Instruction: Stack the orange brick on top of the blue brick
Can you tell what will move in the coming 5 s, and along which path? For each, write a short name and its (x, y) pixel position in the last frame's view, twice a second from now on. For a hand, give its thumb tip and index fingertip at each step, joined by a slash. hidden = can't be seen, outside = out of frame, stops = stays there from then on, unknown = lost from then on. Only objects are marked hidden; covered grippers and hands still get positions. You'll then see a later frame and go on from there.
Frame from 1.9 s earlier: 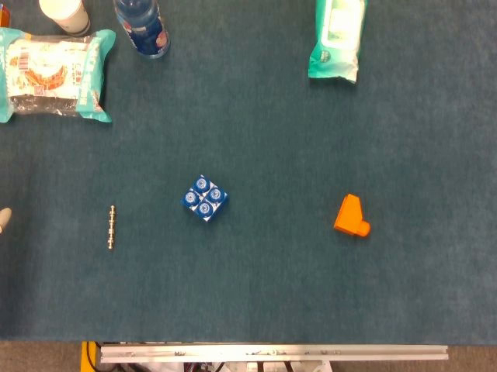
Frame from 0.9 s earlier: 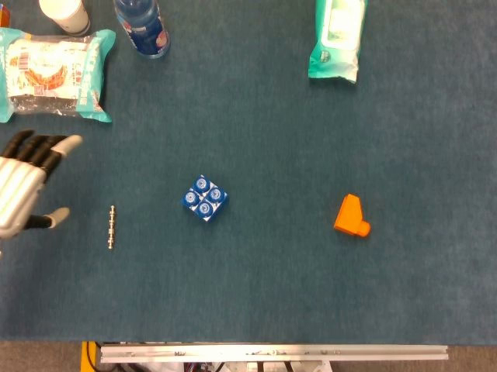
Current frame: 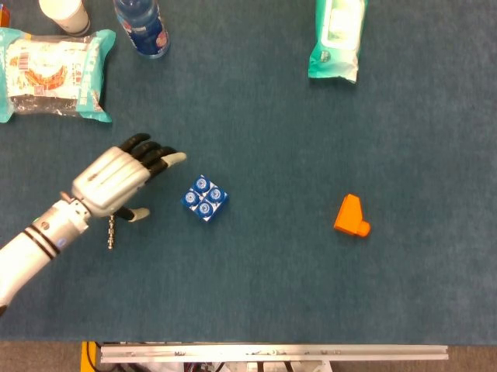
blue four-stud brick: (205, 198) (205, 198) (225, 195) (249, 195) (264, 195) stops
orange sloped brick: (351, 217) (351, 217) (351, 217) (351, 217) (351, 217) (351, 217) (351, 217) (351, 217) (348, 218) (334, 221) (330, 225)
left robot hand: (148, 212)/(185, 156) (175, 205)/(214, 150) (200, 198)/(238, 142) (225, 196)/(263, 140) (219, 186)/(254, 128) (146, 173)/(165, 105) (61, 182)/(56, 105) (36, 194)/(23, 117) (33, 197)/(18, 120) (30, 199)/(15, 122) (32, 202)/(16, 124)
right robot hand: outside outside outside outside outside outside (443, 213)/(416, 174) (412, 234)/(378, 203) (395, 236)/(361, 209) (364, 230)/(331, 206) (364, 222)/(331, 197)

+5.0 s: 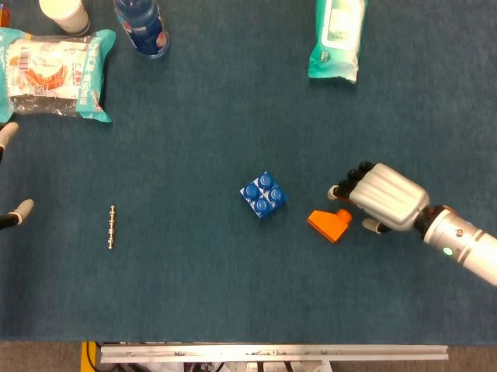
orange sloped brick: (330, 225) (330, 225) (327, 226) (325, 227) (323, 225) (332, 211) (356, 176) (362, 156) (360, 143) hidden (358, 143)
left robot hand: (32, 202)/(16, 124) (30, 203)/(14, 126) (30, 204)/(13, 127) (29, 205)/(12, 128) (27, 207)/(10, 129) (27, 207)/(11, 130) (32, 207)/(17, 130) (33, 209)/(18, 132) (30, 211)/(15, 135) (31, 211)/(16, 135) (36, 214)/(24, 138)
right robot hand: (364, 222)/(331, 197) (359, 223)/(337, 206) (351, 222)/(334, 208) (346, 222)/(329, 210) (342, 222)/(326, 210) (350, 209)/(333, 198) (370, 177)/(351, 165) (367, 163)/(353, 149) (360, 158)/(346, 141) (370, 164)/(337, 142) (404, 172)/(367, 123)

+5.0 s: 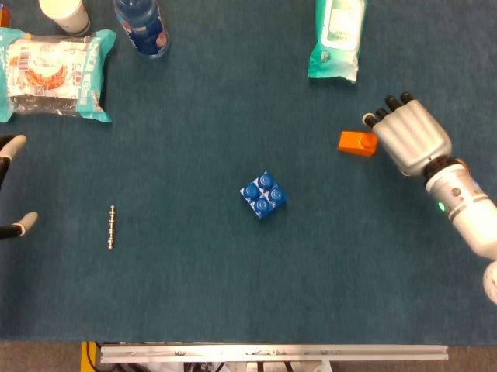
orange sloped brick: (358, 143) (358, 143) (352, 152) (351, 154) (351, 154) (351, 154) (352, 154) (348, 153) (325, 161) (292, 177) (269, 181)
left robot hand: (36, 214)/(24, 138) (38, 215)/(28, 139) (33, 215)/(23, 139) (32, 216)/(22, 140) (33, 216)/(22, 140) (33, 216)/(22, 140) (32, 217)/(21, 141) (31, 217)/(20, 141) (33, 217)/(22, 141) (33, 219)/(23, 143) (28, 222)/(16, 146)
right robot hand: (404, 172)/(367, 123) (384, 170)/(350, 123) (362, 183)/(327, 141) (367, 175)/(332, 133) (366, 168)/(339, 136) (362, 165)/(341, 141) (359, 162)/(343, 144) (354, 161)/(340, 144) (332, 168)/(316, 152) (300, 184)/(283, 167) (278, 189)/(259, 170)

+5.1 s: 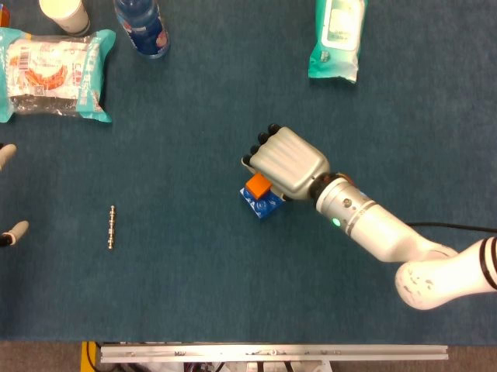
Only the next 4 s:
orange sloped brick: (264, 181) (262, 182) (256, 187) (257, 187) (257, 188) stops
left robot hand: (26, 222)/(14, 146) (26, 223)/(13, 147) (23, 225)/(10, 149) (21, 226)/(8, 150) (20, 226)/(6, 151) (18, 226)/(4, 151) (17, 226)/(2, 150) (15, 217)/(0, 141) (25, 209)/(8, 133)
right robot hand: (273, 190)/(254, 171) (271, 190)/(252, 171) (266, 194)/(247, 176) (265, 194)/(247, 176) (265, 195)/(248, 177) (266, 195)/(245, 174) (268, 191)/(230, 159) (339, 143)/(306, 102) (458, 122)/(443, 83)

